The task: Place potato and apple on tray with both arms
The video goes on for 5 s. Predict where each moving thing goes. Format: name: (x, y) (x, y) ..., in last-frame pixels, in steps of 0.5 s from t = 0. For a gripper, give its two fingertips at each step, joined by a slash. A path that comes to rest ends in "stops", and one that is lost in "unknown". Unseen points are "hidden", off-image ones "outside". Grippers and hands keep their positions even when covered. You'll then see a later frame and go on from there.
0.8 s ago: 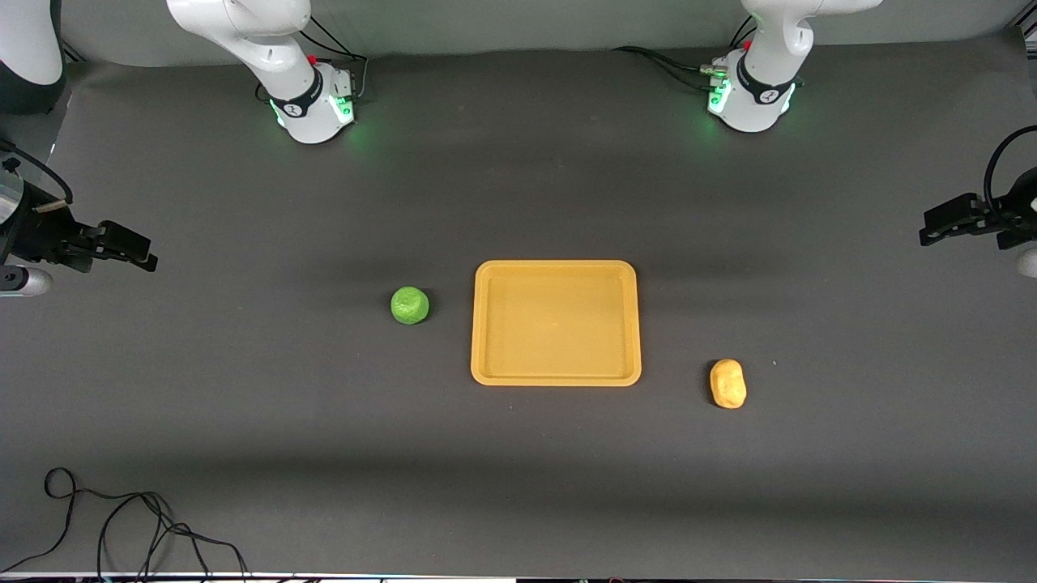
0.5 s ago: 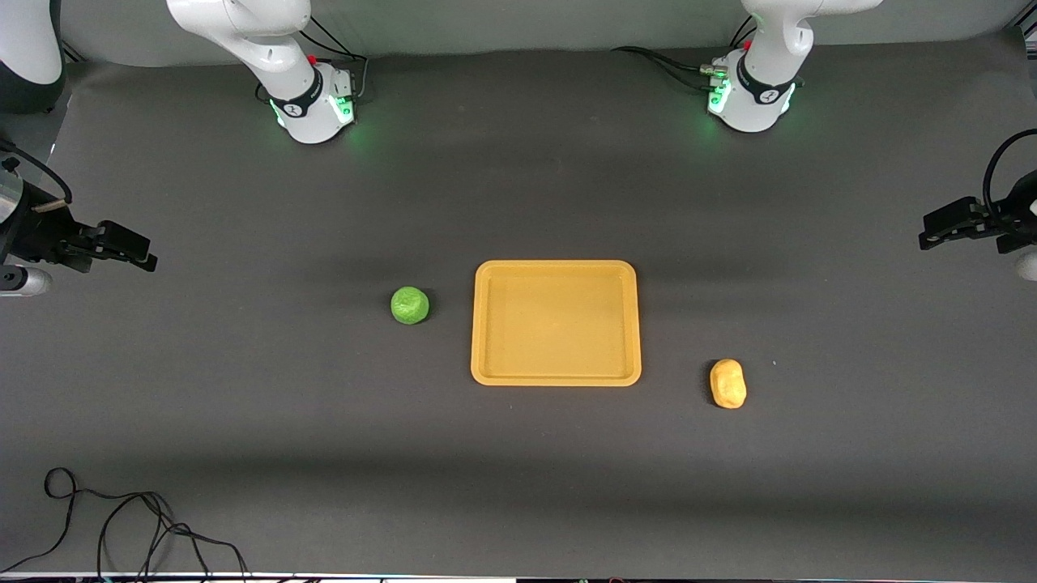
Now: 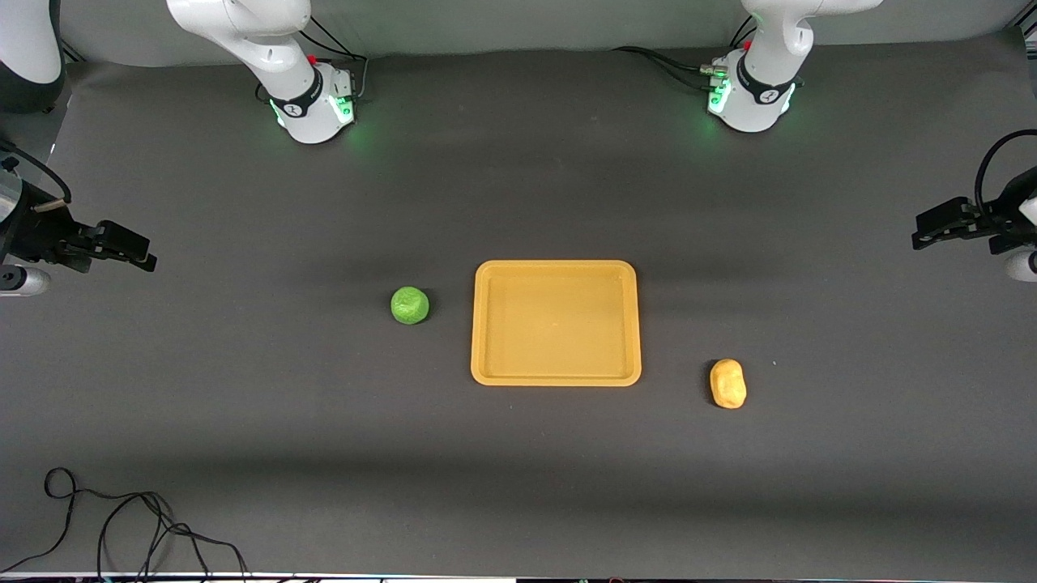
yellow potato: (728, 384) (728, 384) (728, 384) (726, 384) (723, 388) (721, 395) hidden hidden (617, 330) stops
robot's left gripper: (918, 242)/(990, 246) (884, 268)/(950, 273) (775, 312)/(828, 324) (704, 359)/(749, 365) (703, 378)/(733, 380) (700, 386)/(727, 385) (593, 338)/(619, 336) (605, 328)/(630, 326) (601, 324)/(645, 321) (764, 304)/(823, 308) (852, 254)/(914, 267)
robot's right gripper: (92, 267)/(152, 266) (92, 267)/(152, 266) (93, 267)/(153, 266) (94, 268)/(154, 267) (95, 268)/(155, 268) (103, 269)/(163, 267) (222, 239)/(280, 237) (314, 202)/(370, 201) (332, 224)/(382, 223) (356, 256)/(401, 256) (378, 289)/(419, 289)

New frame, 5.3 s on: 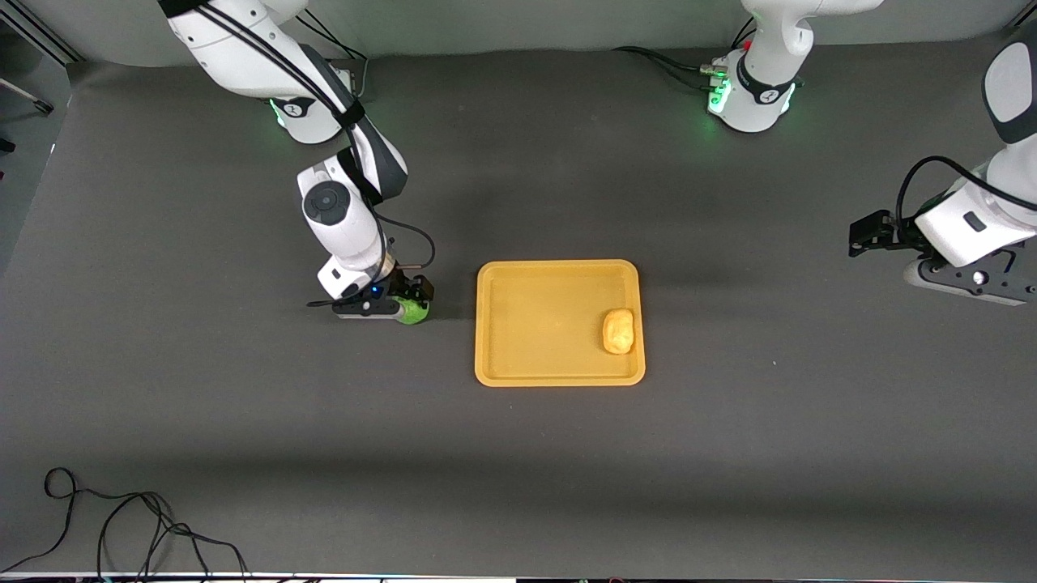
green apple: (410, 304) (410, 304) (390, 288) (412, 267) (454, 262) hidden hidden (551, 330) stops
robot's left gripper: (854, 251)/(917, 263) (905, 248)/(973, 255) (894, 248)/(960, 257) (892, 248)/(958, 257) (891, 248)/(958, 257) (888, 249)/(955, 258) (891, 247)/(957, 257) (895, 248)/(962, 258) (892, 251)/(959, 260) stops
robot's right gripper: (383, 305)/(423, 305) (395, 318)/(426, 318) (380, 307)/(411, 308) (358, 281)/(397, 282) (504, 272)/(541, 278) (532, 327)/(563, 332) (537, 339)/(566, 343) (523, 330)/(569, 338) (459, 250)/(518, 263) (268, 249)/(332, 256) (116, 251)/(177, 254)

